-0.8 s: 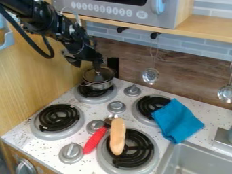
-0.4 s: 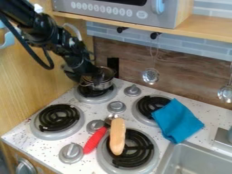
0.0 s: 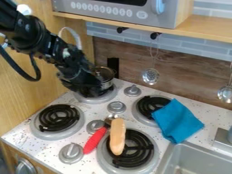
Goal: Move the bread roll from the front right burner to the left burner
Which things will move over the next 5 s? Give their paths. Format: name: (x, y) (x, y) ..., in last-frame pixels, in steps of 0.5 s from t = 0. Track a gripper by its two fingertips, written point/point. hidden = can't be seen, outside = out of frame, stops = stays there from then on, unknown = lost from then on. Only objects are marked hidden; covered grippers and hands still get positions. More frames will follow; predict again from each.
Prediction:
bread roll: (117, 136) (117, 136) (117, 136) (117, 136) (117, 136) (117, 136) (108, 130) (98, 122) (84, 118) (70, 115) (55, 112)
black gripper: (77, 92)/(96, 98) (82, 103)/(103, 107) (88, 115)/(110, 117) (93, 125)/(117, 125) (97, 132)/(121, 131) (101, 139)/(126, 137) (96, 134)/(119, 134) (89, 126)/(109, 128) (76, 122)/(95, 124) (62, 118)/(80, 121) (47, 114)/(65, 118)

